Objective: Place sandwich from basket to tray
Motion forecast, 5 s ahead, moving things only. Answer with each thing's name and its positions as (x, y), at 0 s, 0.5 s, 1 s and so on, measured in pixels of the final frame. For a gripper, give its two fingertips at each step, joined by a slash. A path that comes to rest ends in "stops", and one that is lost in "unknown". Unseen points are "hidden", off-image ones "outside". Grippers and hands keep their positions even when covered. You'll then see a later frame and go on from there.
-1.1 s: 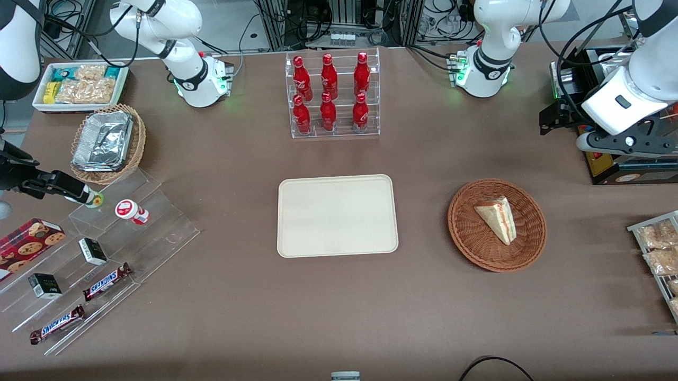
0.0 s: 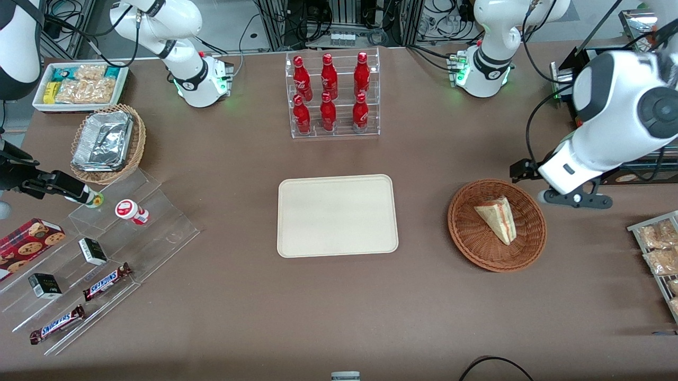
triangular sandwich: (498, 219) (498, 219) (498, 219) (498, 219) (498, 219) (498, 219) (498, 219) (498, 219) (497, 221) (476, 217) (428, 216)
gripper: (515, 180)/(551, 184) (504, 196)/(537, 199) (498, 201)/(530, 201) (498, 210)/(526, 202) (495, 211)/(520, 198) (492, 213)/(516, 200) (487, 216)/(510, 202) (489, 213)/(501, 206) (495, 212)/(499, 209) (476, 204)/(481, 202) (424, 200)/(430, 199)

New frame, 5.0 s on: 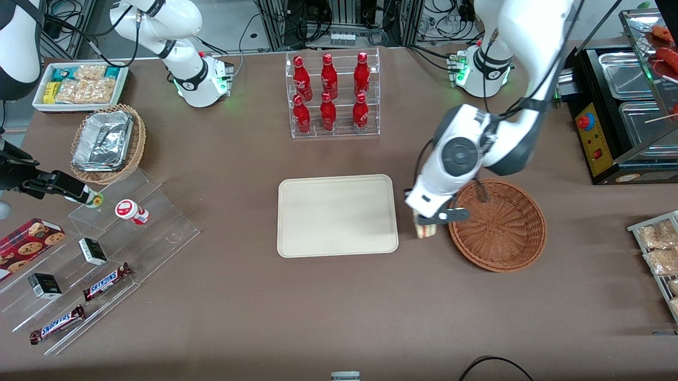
triangular sandwich: (424, 216) (375, 215) (345, 216) stops
gripper: (420, 199)/(426, 199) (371, 199)/(376, 198) (338, 203)/(343, 201) (335, 203)/(340, 202) (336, 204)/(341, 203) (331, 206)/(344, 203) (322, 205)/(350, 198) (346, 208)/(378, 204) (397, 214)/(432, 217) (463, 203)/(500, 209) (505, 183)/(545, 187)

